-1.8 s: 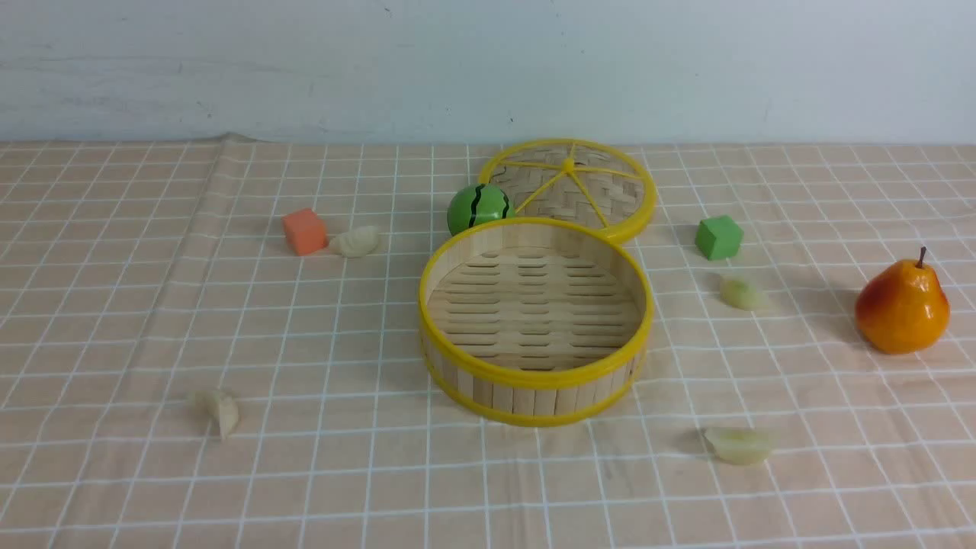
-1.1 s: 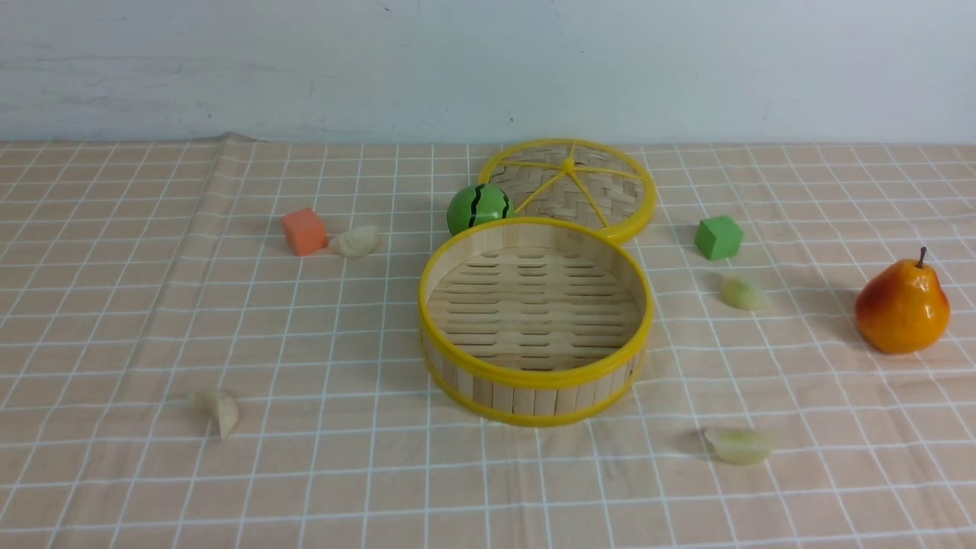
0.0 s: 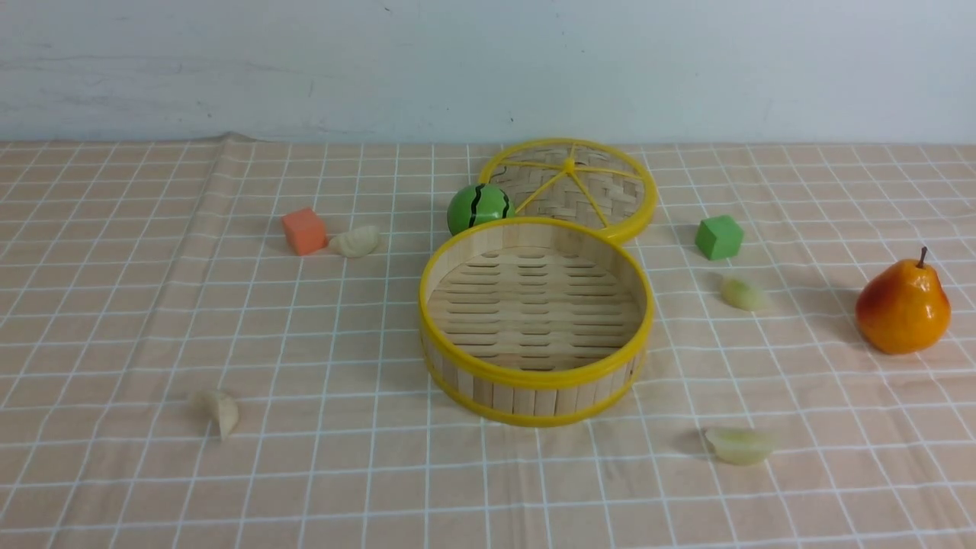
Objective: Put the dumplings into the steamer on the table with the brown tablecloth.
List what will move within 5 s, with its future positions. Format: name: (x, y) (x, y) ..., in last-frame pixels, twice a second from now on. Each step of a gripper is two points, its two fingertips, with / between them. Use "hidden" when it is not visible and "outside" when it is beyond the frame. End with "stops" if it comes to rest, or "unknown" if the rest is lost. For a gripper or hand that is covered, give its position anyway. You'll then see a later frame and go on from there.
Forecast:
white dumpling: (355, 241) (355, 241) (355, 241) (355, 241) (355, 241) (355, 243) (358, 234) (396, 236) (476, 284) stops
robot's left gripper: outside outside (146, 341)/(153, 335) (278, 212)/(279, 212) (368, 194)/(396, 195) (365, 221)/(408, 232) (361, 246)/(375, 247) (461, 189)/(477, 187) (476, 266)/(507, 264) (317, 52)/(368, 58) (164, 324)/(210, 312)
robot's right gripper: outside outside outside (892, 446)/(895, 445) (879, 440)/(882, 438) (875, 433)/(879, 431) (863, 429)/(867, 427) (860, 428)/(867, 426) (852, 425)/(858, 423) (843, 433)/(849, 431) (825, 428)/(833, 427)

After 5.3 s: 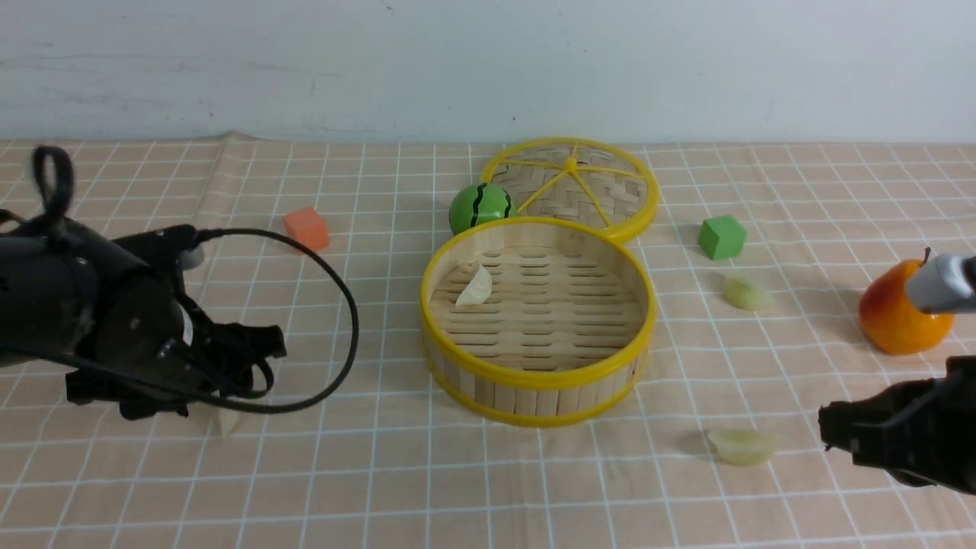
white dumpling: (220, 412) (221, 409) (426, 294) (496, 347) stops
pale green dumpling: (743, 294) (743, 294) (743, 294) (743, 294) (743, 295) (742, 297) (741, 299) (723, 244) (575, 285) stops
robot's left gripper: (189, 393)/(244, 380) (219, 391)/(239, 386) (465, 259)/(485, 260) (484, 331)/(533, 337) (310, 96)/(326, 98) (18, 473)/(18, 473) outside outside outside outside outside
robot's right gripper: (823, 426)/(831, 425) (823, 424)/(831, 423) (817, 427)/(827, 426) (797, 455)/(808, 454) (791, 452)/(830, 445) (733, 290)/(773, 277) (713, 307)/(746, 293) (694, 243)/(714, 240) (551, 287)/(579, 276) (655, 303)/(686, 265) (726, 469)/(752, 437)

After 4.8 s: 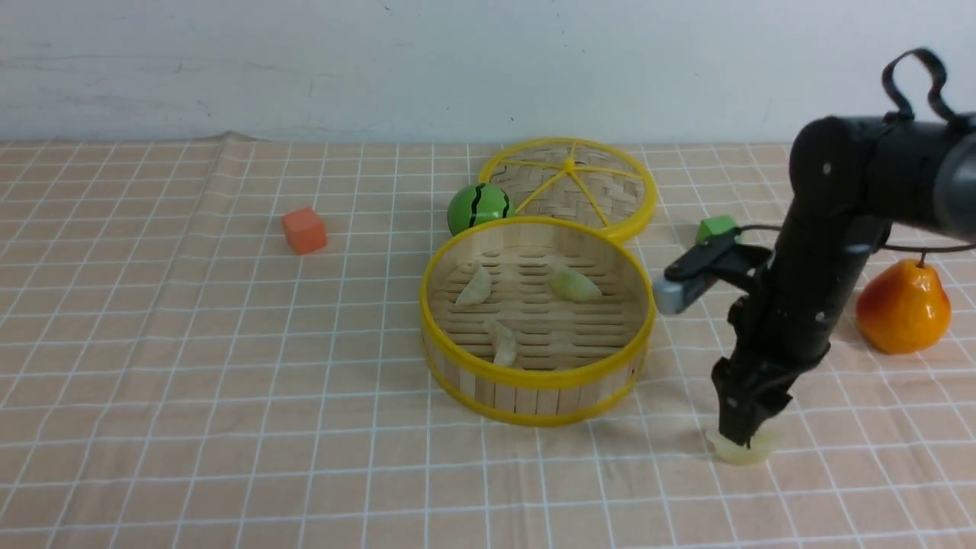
pale green dumpling: (740, 445) (737, 442) (621, 302) (593, 337) (583, 351) stops
robot's right gripper: (728, 434)/(756, 400) (733, 462)/(746, 446) (632, 331)/(645, 317) (574, 352)/(592, 320) (721, 71)/(764, 23) outside (909, 519)/(909, 518) outside outside stops

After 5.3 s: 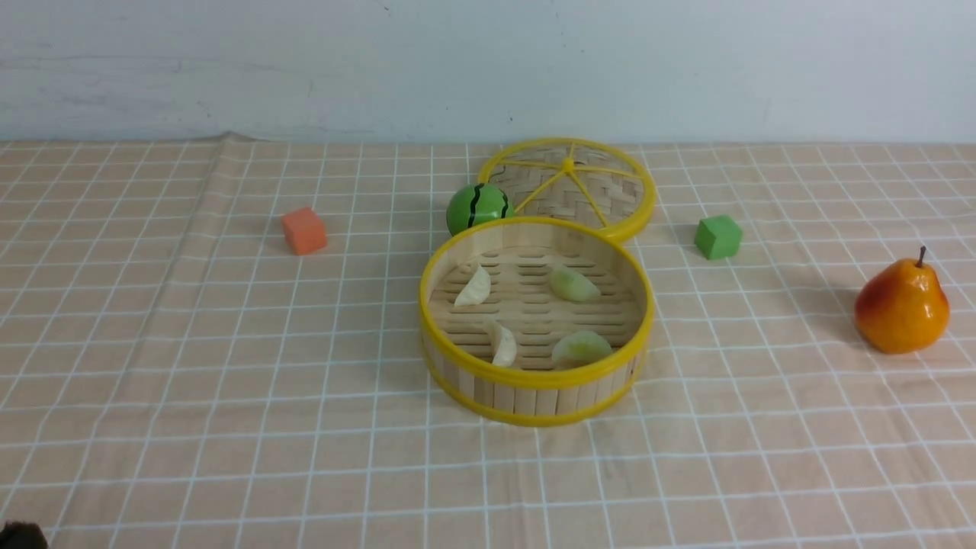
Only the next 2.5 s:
robot's left gripper: (25, 547)/(29, 547) outside outside stops

